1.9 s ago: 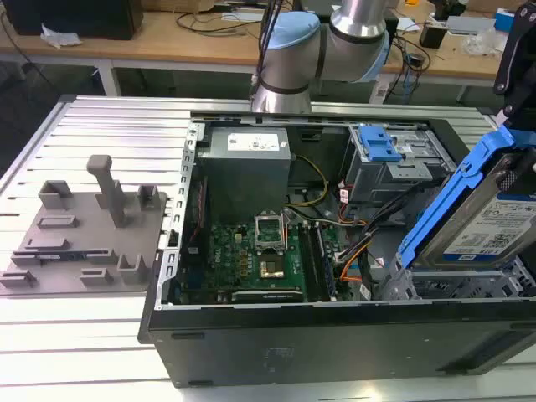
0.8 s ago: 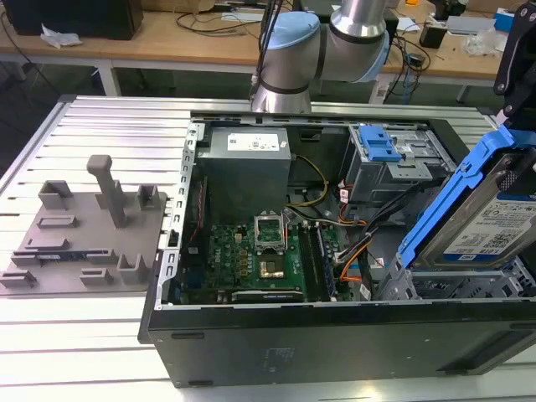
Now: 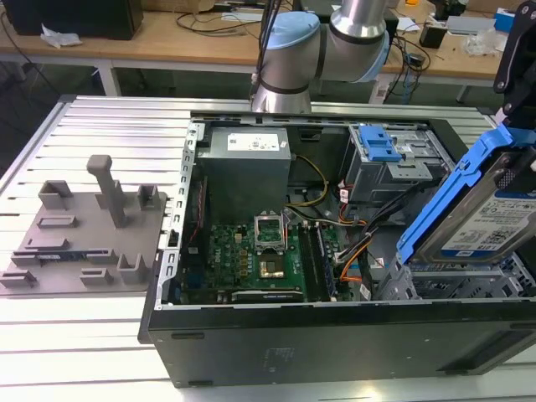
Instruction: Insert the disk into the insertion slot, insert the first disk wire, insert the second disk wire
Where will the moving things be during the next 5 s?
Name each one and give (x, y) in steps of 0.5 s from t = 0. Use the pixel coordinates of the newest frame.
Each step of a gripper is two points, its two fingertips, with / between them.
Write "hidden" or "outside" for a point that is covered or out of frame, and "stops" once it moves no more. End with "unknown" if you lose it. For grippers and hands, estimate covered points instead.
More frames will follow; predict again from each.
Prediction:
hard drive in blue caddy: (487, 206) (488, 205) (492, 205) (499, 205) (500, 204) (501, 204) (502, 203) (503, 202) (499, 200) (496, 200) (493, 200)
gripper: (493, 160)/(511, 185) (493, 160)/(511, 185) (498, 160)/(516, 185) (503, 161)/(521, 186) (506, 164)/(526, 189) (506, 164)/(526, 189) (506, 164)/(525, 189) (505, 160)/(524, 184) (500, 155)/(518, 177) (497, 156)/(514, 178) (493, 159)/(511, 181)

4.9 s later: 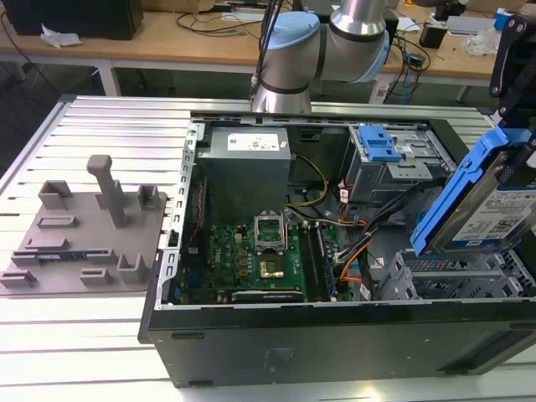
hard drive in blue caddy: (493, 200) (492, 201) (491, 203) (490, 204) (489, 206) (487, 209) (485, 212) (484, 215) (481, 221) (477, 227) (474, 233)
gripper: (494, 158)/(512, 180) (493, 159)/(510, 181) (492, 161)/(509, 184) (491, 163)/(507, 186) (490, 166)/(506, 188) (488, 168)/(504, 190) (485, 172)/(500, 194) (483, 176)/(498, 198) (479, 182)/(494, 204) (475, 188)/(489, 210) (471, 194)/(484, 216)

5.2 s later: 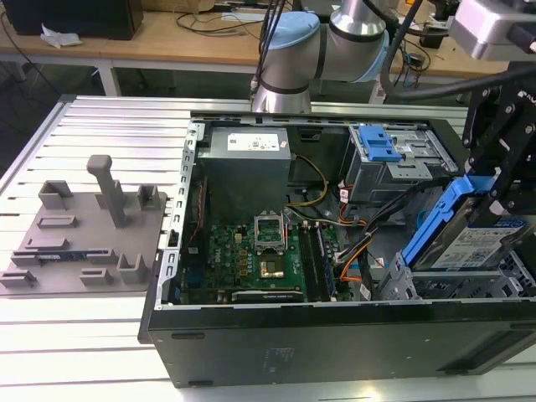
hard drive in blue caddy: (472, 235) (461, 252) (450, 268) (441, 281) stops
gripper: (468, 199)/(481, 221) (460, 209)/(473, 230) (452, 213)/(469, 244) (450, 211)/(470, 248) (450, 211)/(470, 248) (450, 211)/(470, 248) (449, 211)/(469, 248) (441, 197)/(460, 230) (441, 200)/(462, 231) (444, 204)/(467, 233) (445, 210)/(468, 237)

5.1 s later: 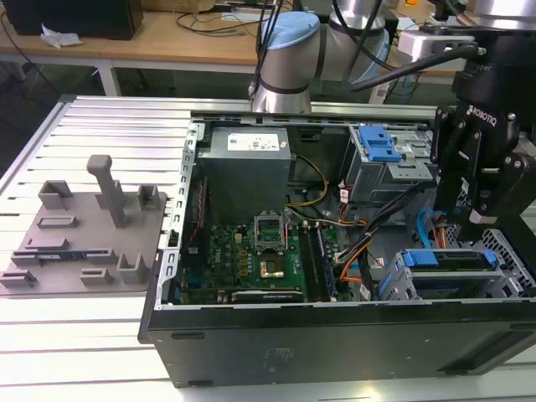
gripper: (444, 212)/(466, 239) (436, 198)/(457, 221) (438, 186)/(459, 206) (457, 185)/(480, 204) (466, 187)/(488, 206) (462, 192)/(481, 210) (459, 192)/(478, 209) (453, 191)/(471, 207) (455, 197)/(467, 208) (452, 198)/(464, 209) (451, 201)/(464, 212)

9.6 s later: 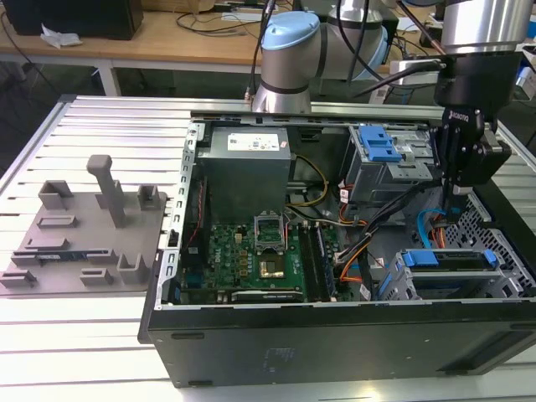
gripper: (453, 209)/(456, 211) (456, 208)/(459, 211) (454, 205)/(456, 208) (454, 204)/(457, 207) (456, 204)/(458, 207) (456, 204)/(458, 207) (457, 206)/(459, 209) (461, 210)/(463, 214) (461, 211)/(463, 215) (465, 220)/(467, 224) (471, 230)/(473, 234)

